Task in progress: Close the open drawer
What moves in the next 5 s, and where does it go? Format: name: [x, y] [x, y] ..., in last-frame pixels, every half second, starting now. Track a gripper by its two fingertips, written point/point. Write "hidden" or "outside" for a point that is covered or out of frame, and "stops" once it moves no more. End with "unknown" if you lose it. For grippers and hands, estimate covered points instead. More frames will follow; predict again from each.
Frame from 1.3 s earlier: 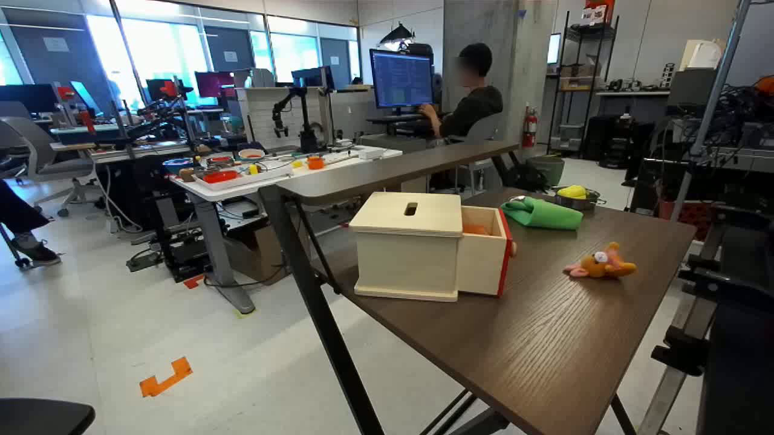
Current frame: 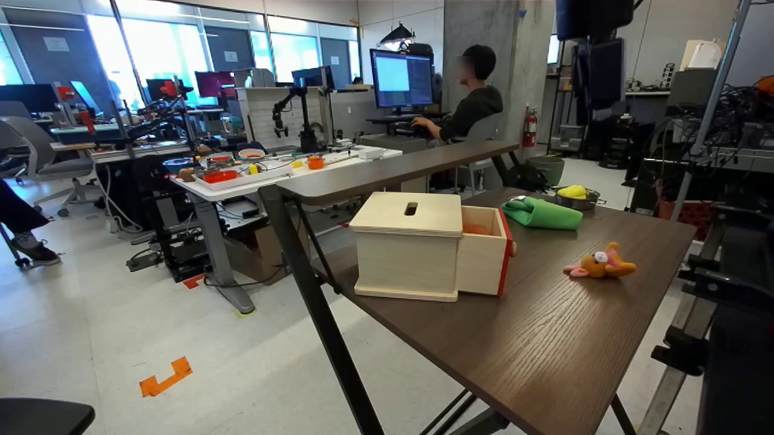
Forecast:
wooden drawer with red front: [468, 249] [468, 249] [468, 249] [468, 249] [468, 249] [467, 249] [462, 249] [449, 247] [434, 247] [421, 245] [422, 245]
gripper: [585, 124]/[598, 139] [557, 159]/[570, 187] [571, 186]/[572, 216] [572, 215]/[571, 246] [540, 225]/[540, 260] [520, 222]/[518, 255] [515, 222]/[510, 253] [501, 211]/[494, 240] [488, 214]/[480, 243] [476, 211]/[468, 240] [475, 210]/[467, 240]

